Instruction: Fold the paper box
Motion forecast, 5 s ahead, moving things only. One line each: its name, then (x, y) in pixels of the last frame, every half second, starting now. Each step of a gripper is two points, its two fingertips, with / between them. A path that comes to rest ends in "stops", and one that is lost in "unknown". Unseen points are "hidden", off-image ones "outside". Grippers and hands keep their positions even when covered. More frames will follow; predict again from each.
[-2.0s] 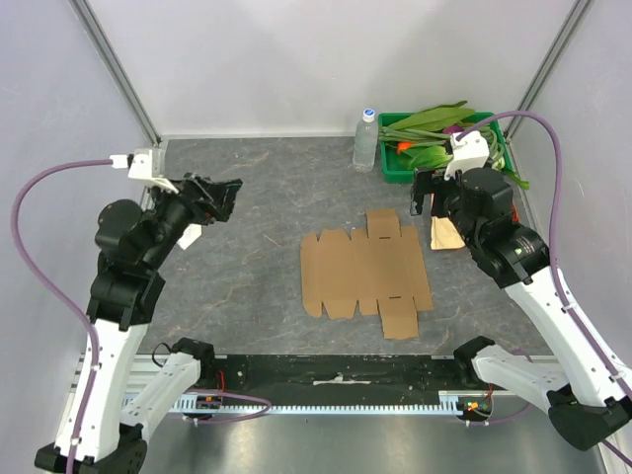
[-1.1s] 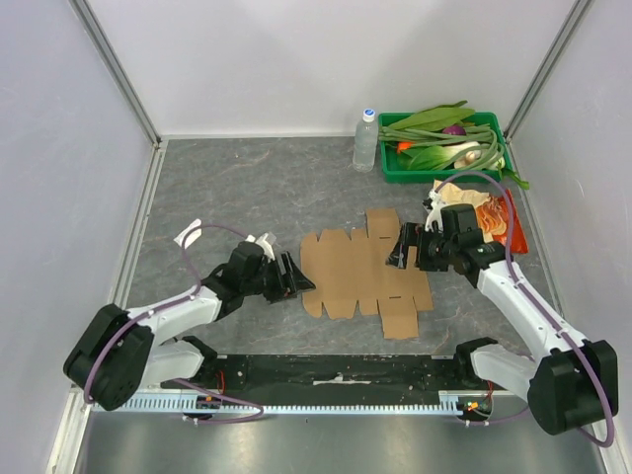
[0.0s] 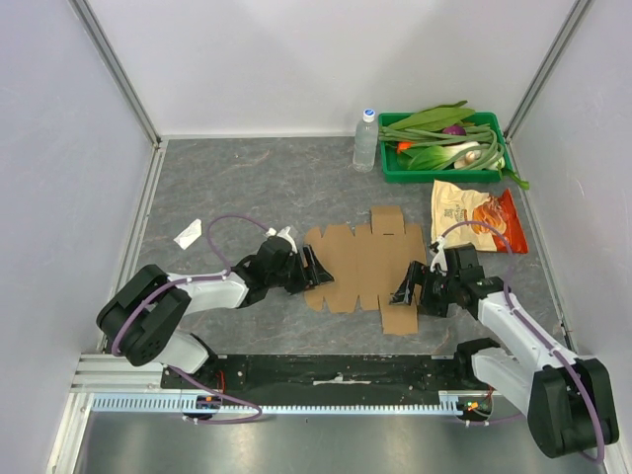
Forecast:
brown cardboard box blank: (369, 267) (357, 263) (353, 258) (352, 252) (359, 235) (378, 212) (343, 243) (332, 258) stops
robot's left gripper: (314, 284)/(332, 278) (312, 283)/(330, 277) (312, 284)/(329, 277) (314, 285)/(330, 279) (308, 274)/(326, 268) (263, 234)/(284, 230) (206, 250)/(228, 241) (264, 260)/(293, 254) (305, 296)/(319, 294) (302, 302)/(321, 299) (294, 320)/(304, 304)
robot's right gripper: (390, 302)/(412, 310) (388, 293)/(396, 301) (386, 290)/(389, 294) (386, 281)/(386, 281) (391, 266)/(391, 266) (365, 207)/(365, 207) (308, 297)/(320, 278) (359, 272)/(380, 264) (375, 304)/(392, 303) (371, 300)/(386, 298) (362, 295)/(376, 292)

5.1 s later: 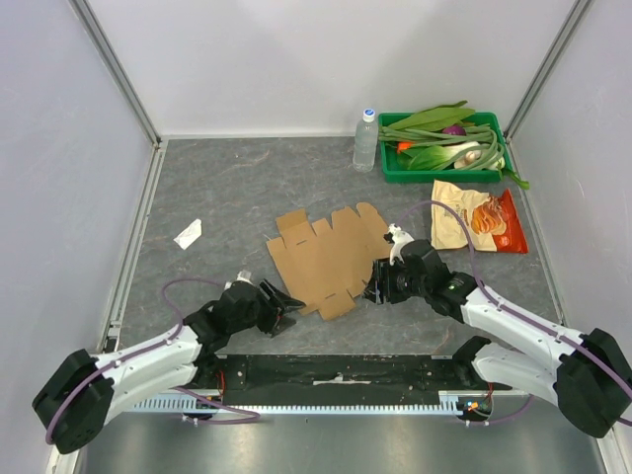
brown cardboard box blank: (332, 258) (330, 255) (314, 246) (288, 234) (299, 235) (323, 256) (322, 256) (326, 257) (327, 256) (329, 254) (294, 227)
robot's left gripper: (295, 320)/(303, 305) (303, 310)/(304, 306) (283, 265)/(283, 265) (278, 235)/(278, 235) (299, 242)/(299, 242) (255, 288)/(283, 284) (267, 293)/(292, 281) (283, 345)/(294, 316) (301, 333)/(308, 309) (305, 308)/(305, 308) (279, 265)/(279, 265)
robot's right gripper: (362, 295)/(376, 292) (364, 290)/(378, 286) (325, 251)/(348, 227) (307, 208)/(327, 172) (334, 235)/(356, 208) (323, 267)/(342, 246) (328, 282)/(342, 272) (317, 318)/(325, 315) (344, 263)/(354, 261) (343, 270)/(357, 262) (323, 241)/(341, 216)

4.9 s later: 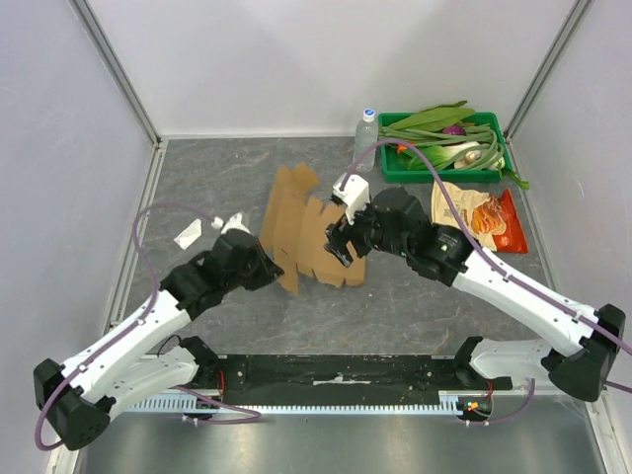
brown cardboard box blank: (309, 231) (272, 221) (284, 223) (313, 242) (304, 249) (309, 241) (334, 225) (366, 249) (355, 279) stops
robot's left gripper: (282, 271)/(282, 271) (266, 247)/(266, 247) (282, 243)/(282, 243) (305, 257)/(305, 257) (290, 272)/(290, 272) (298, 252)/(298, 252) (352, 223)/(352, 223) (323, 271)/(323, 271) (303, 295)/(303, 295) stops
robot's right gripper: (326, 245)/(345, 222) (318, 208)/(332, 174) (328, 204)/(338, 167) (341, 222)/(347, 182) (330, 227)/(326, 190) (338, 259)/(349, 233) (318, 276)/(333, 254) (361, 254)/(384, 229) (344, 251)/(366, 226) (346, 234)/(342, 200) (340, 251)/(329, 229)

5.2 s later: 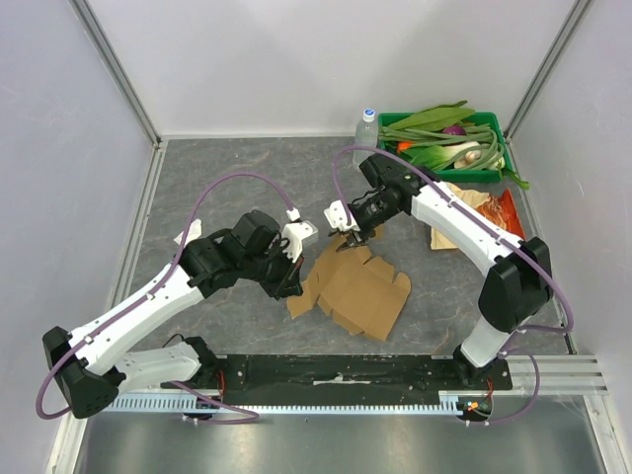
brown cardboard box blank: (355, 282) (338, 275) (336, 271) (329, 268) (324, 267) (318, 267) (314, 264) (314, 254) (319, 257) (322, 259) (324, 264)
robot's left gripper: (302, 291)/(302, 291) (291, 268)/(300, 275) (273, 197)/(287, 201) (317, 209)/(321, 212) (322, 215)/(323, 216) (296, 204)/(306, 212) (313, 217)/(320, 229) (321, 225)/(321, 225) (246, 206)/(258, 207) (276, 233)/(280, 234) (286, 242)/(291, 243)
robot's right gripper: (337, 250)/(330, 236) (335, 232)/(335, 232) (347, 229)/(347, 229) (344, 227)/(344, 227) (340, 227)/(340, 227) (336, 227)/(336, 227) (334, 230)/(334, 230) (334, 228)/(334, 228) (345, 221)/(345, 221) (345, 225)/(345, 225) (342, 219)/(342, 219)

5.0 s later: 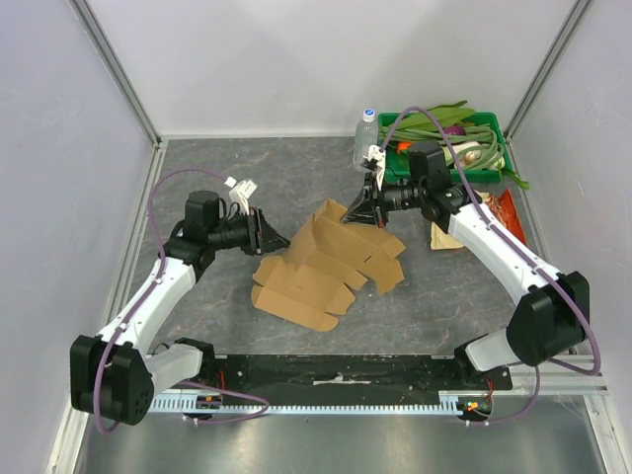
brown cardboard box blank: (324, 264) (323, 265) (329, 266) (336, 280) (338, 287) (335, 285) (337, 287) (343, 290) (333, 288) (319, 284) (310, 280)
robot's left gripper: (286, 243)/(291, 244) (283, 247)/(290, 247) (294, 253)/(294, 253) (270, 268)/(279, 265) (269, 258)/(277, 256) (298, 244)/(305, 245) (299, 240)/(303, 241) (301, 244)/(301, 244) (296, 246)/(296, 246) (289, 239)/(289, 239) (279, 238)/(279, 238)
robot's right gripper: (342, 218)/(342, 218) (340, 218)/(340, 218) (340, 216)/(340, 216) (333, 233)/(333, 233) (329, 245)/(329, 245) (327, 239)/(327, 239) (326, 240)/(326, 240) (326, 246)/(331, 236) (333, 236)/(364, 218) (317, 235)/(332, 250) (295, 230)/(317, 236)

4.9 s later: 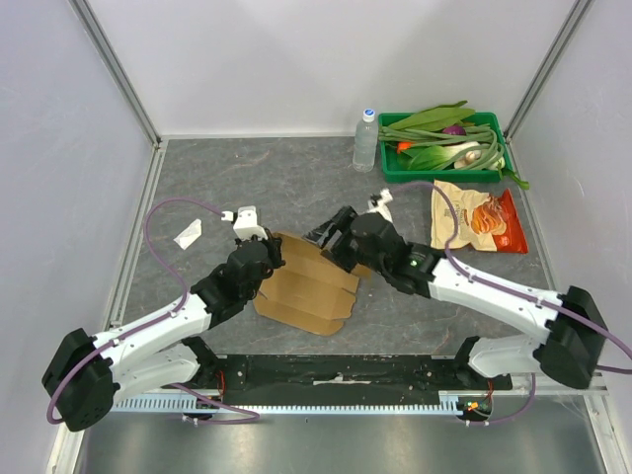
brown cardboard box blank: (310, 280) (310, 280) (310, 280) (310, 280) (307, 283) (304, 285) (306, 284) (316, 278) (321, 281) stops
robot's left gripper: (280, 238)/(280, 238) (278, 239)/(278, 239) (278, 240)/(278, 240) (279, 241)/(279, 241) (279, 241)/(279, 241) (279, 241)/(279, 241) (278, 240)/(278, 240) (254, 245)/(270, 241) (240, 249)/(246, 245) (278, 254)/(282, 252) (286, 260)/(291, 258)
robot's right gripper: (305, 235)/(322, 250) (322, 248)/(336, 232) (312, 258)/(314, 249) (307, 242)/(307, 239) (302, 248)/(306, 231) (301, 247)/(306, 232) (308, 244)/(309, 241) (320, 234)/(320, 234) (326, 239)/(326, 239) (325, 236)/(325, 236) (327, 242)/(327, 242)

